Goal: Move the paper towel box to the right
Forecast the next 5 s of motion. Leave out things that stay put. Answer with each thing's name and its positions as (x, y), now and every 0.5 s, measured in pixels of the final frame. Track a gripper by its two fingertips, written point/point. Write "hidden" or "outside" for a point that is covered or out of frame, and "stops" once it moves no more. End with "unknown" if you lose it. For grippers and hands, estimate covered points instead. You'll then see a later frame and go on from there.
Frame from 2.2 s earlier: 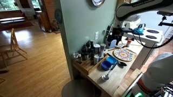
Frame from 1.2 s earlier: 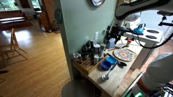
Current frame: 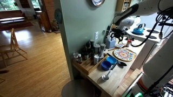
blue tissue box: (111, 43) (111, 43) (111, 43) (111, 43) (111, 43) (111, 43) (110, 42) (112, 39) (117, 37) (120, 37) (121, 36)
gripper: (118, 43)/(112, 41) (117, 43)/(112, 40) (117, 43)/(112, 40) (116, 42)/(112, 40) (116, 43)/(112, 40) (115, 43)/(112, 41) (114, 43)/(113, 42) (115, 40)/(115, 40) (123, 38)/(123, 38) (127, 38)/(127, 38) (126, 37)/(126, 37)

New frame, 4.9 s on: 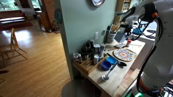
blue tissue box: (120, 37) (121, 34) (124, 34) (124, 34) (122, 35) (121, 35) (122, 34) (123, 33) (124, 33) (125, 34) (124, 35)
gripper: (126, 38)/(126, 38) (127, 35)/(127, 35) (130, 35)/(130, 35) (128, 35)/(128, 35) (125, 36)/(125, 36) (125, 36)/(125, 36) (124, 36)/(124, 36) (127, 34)/(127, 34) (129, 34)/(129, 34) (130, 35)/(130, 35) (128, 37)/(128, 37)

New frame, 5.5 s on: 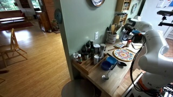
blue tissue box: (124, 35) (122, 36) (121, 36) stops
gripper: (126, 38)/(126, 38) (124, 38)/(124, 38) (121, 38)/(121, 38) (120, 37)/(120, 37) (120, 37)/(121, 36) (122, 36)/(124, 34) (123, 34)/(125, 32) (127, 33)/(128, 30) (131, 32)/(130, 29) (131, 30)/(128, 27) (138, 25)/(132, 22)

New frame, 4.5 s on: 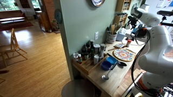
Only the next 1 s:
gripper: (131, 30)/(128, 26) (138, 24)/(133, 22) (138, 21)/(132, 19)

